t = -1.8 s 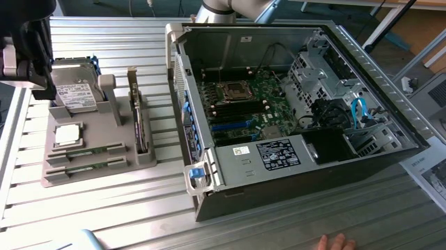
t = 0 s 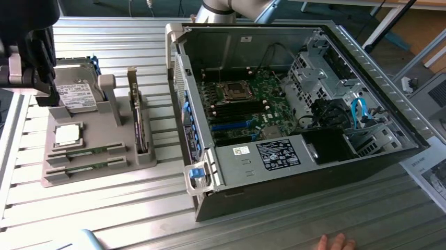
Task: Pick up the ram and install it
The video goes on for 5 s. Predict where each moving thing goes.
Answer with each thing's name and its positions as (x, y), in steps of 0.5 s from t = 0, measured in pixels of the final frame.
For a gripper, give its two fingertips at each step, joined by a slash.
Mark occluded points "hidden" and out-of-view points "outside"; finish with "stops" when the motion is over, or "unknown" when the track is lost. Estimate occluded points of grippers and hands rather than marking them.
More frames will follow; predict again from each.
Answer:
gripper: (39, 107)/(39, 108) (41, 107)/(41, 108) (47, 108)/(47, 108) (48, 108)/(48, 108) (49, 107)/(49, 107) (50, 107)/(50, 107) (51, 107)/(51, 107) stops

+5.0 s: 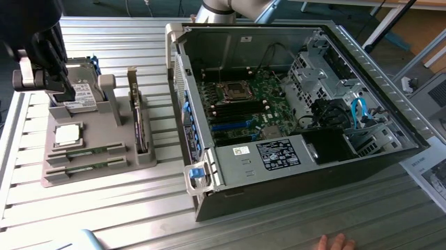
gripper: (54, 105)/(54, 105) (54, 105)/(54, 105) (55, 107)/(54, 107) (57, 111)/(57, 111) (62, 120)/(62, 120) stops

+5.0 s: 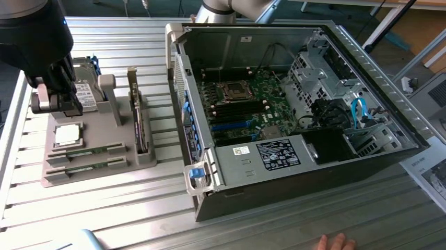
gripper: (63, 120)/(62, 120) (62, 119)/(62, 120) (62, 119)/(62, 120) (62, 119)/(62, 119) (62, 119)/(62, 119) (63, 120)/(63, 121) (64, 124)/(64, 124) (64, 124)/(64, 125) (64, 124)/(64, 125) (65, 123)/(63, 127) (67, 124)/(63, 130)

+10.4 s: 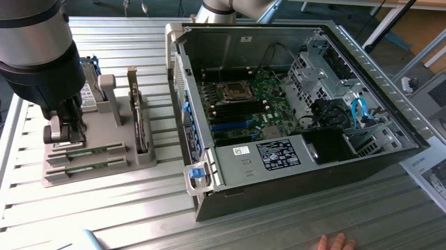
gripper: (66, 138)/(62, 145) (67, 140)/(64, 146) (69, 143)/(66, 150) (72, 149)/(69, 156) (74, 153)/(71, 160) (77, 157)/(73, 163) (76, 157)/(73, 164) (77, 159)/(74, 165) (79, 163)/(76, 169) stops

